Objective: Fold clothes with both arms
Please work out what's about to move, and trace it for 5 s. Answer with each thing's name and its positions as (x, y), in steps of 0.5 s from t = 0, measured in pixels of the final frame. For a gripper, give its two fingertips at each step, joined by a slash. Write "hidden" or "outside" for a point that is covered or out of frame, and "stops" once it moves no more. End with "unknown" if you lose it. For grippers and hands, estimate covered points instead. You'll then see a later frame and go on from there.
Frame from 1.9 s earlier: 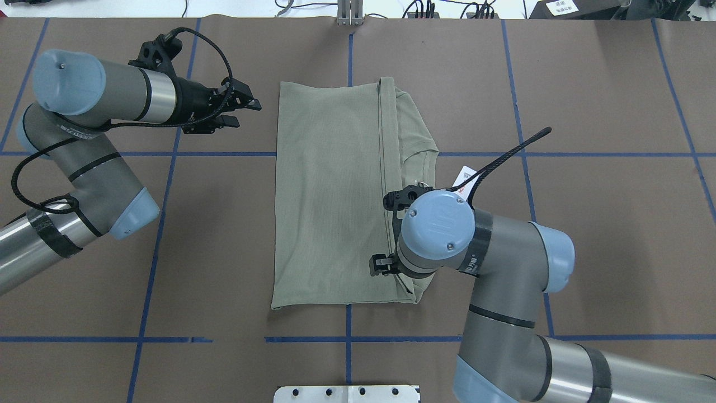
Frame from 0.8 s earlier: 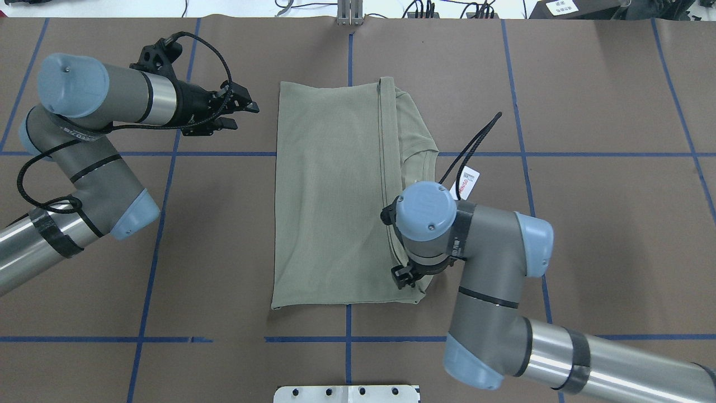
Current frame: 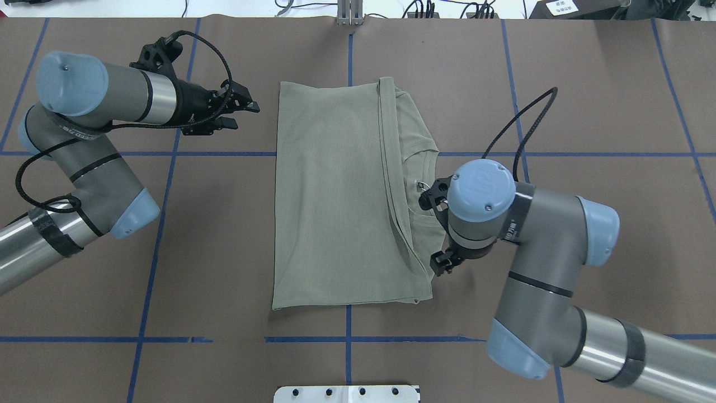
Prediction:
robot's left gripper: (237, 124)/(257, 109) (236, 124)/(256, 109) (235, 124)/(255, 109) (233, 126)/(252, 110) (234, 125)/(254, 110) (228, 128)/(248, 113) (226, 128)/(246, 113) (220, 121)/(239, 105) (213, 114)/(232, 98) (210, 116)/(229, 100) (207, 119)/(227, 104)
robot's right gripper: (451, 270)/(486, 248) (395, 243)/(431, 224) (397, 240)/(432, 222) (454, 228)/(489, 210) (443, 212)/(480, 193) (393, 179)/(430, 165) (404, 159)/(439, 145) (445, 134)/(480, 118) (418, 151)/(460, 147) (388, 202)/(428, 219) (397, 241)/(433, 264)

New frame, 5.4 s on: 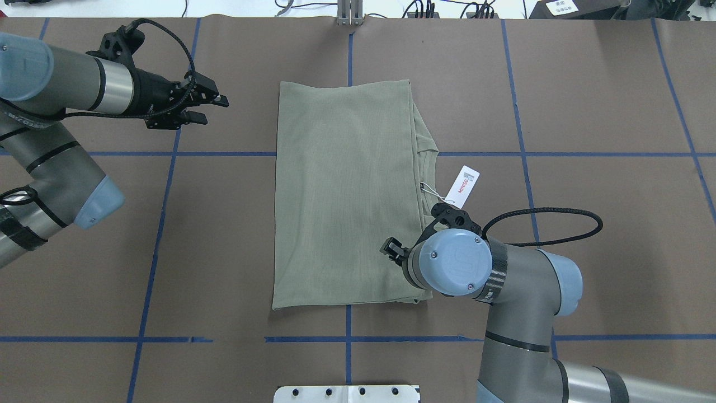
robot's left gripper: (207, 119)/(227, 104) (207, 119)/(227, 104) (207, 119)/(226, 103) (207, 118)/(226, 103) (206, 118)/(226, 102) (206, 118)/(225, 102) (210, 118)/(229, 100) (242, 163)/(260, 143) (263, 225)/(283, 206) (271, 277)/(293, 259) (275, 294)/(295, 277)
robot's right gripper: (395, 256)/(429, 279) (396, 266)/(430, 288) (398, 269)/(430, 290) (402, 272)/(429, 290) (409, 276)/(425, 287) (417, 281)/(419, 283) stops

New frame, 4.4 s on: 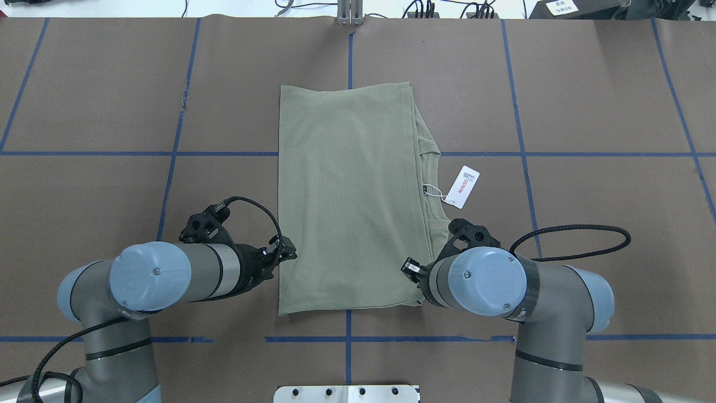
olive green shirt: (357, 198) (357, 198) (357, 198) (357, 198) (357, 198) (355, 209) (359, 241) (361, 242) (362, 215) (361, 203) (361, 193)
robot's left gripper: (271, 270)/(292, 252) (274, 291)/(295, 274) (276, 303)/(296, 286) (280, 310)/(296, 296) (289, 305)/(290, 304) (276, 310)/(277, 309) (285, 343)/(287, 342) (287, 319)/(288, 318) (286, 215)/(288, 214) (280, 159)/(281, 158) (280, 142)/(281, 141)
robot's right gripper: (422, 284)/(424, 285) (420, 284)/(423, 285) (419, 283)/(422, 285) (419, 284)/(421, 286) (418, 285)/(420, 286) (417, 289)/(419, 291) (422, 326)/(425, 328) (432, 312)/(434, 314) (424, 223)/(427, 225) (414, 164)/(416, 166) (410, 144)/(412, 145)

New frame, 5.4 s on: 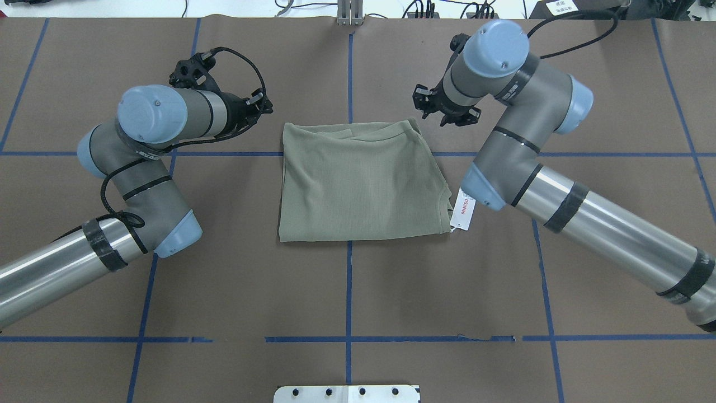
robot's left gripper: (257, 119)/(269, 111) (237, 112)/(255, 101) (149, 110)/(169, 107) outside/(13, 121) outside outside outside outside outside outside outside
robot's right gripper: (425, 116)/(440, 123) (453, 94)/(491, 104) (551, 77)/(589, 83) (698, 78)/outside outside outside outside outside outside outside outside

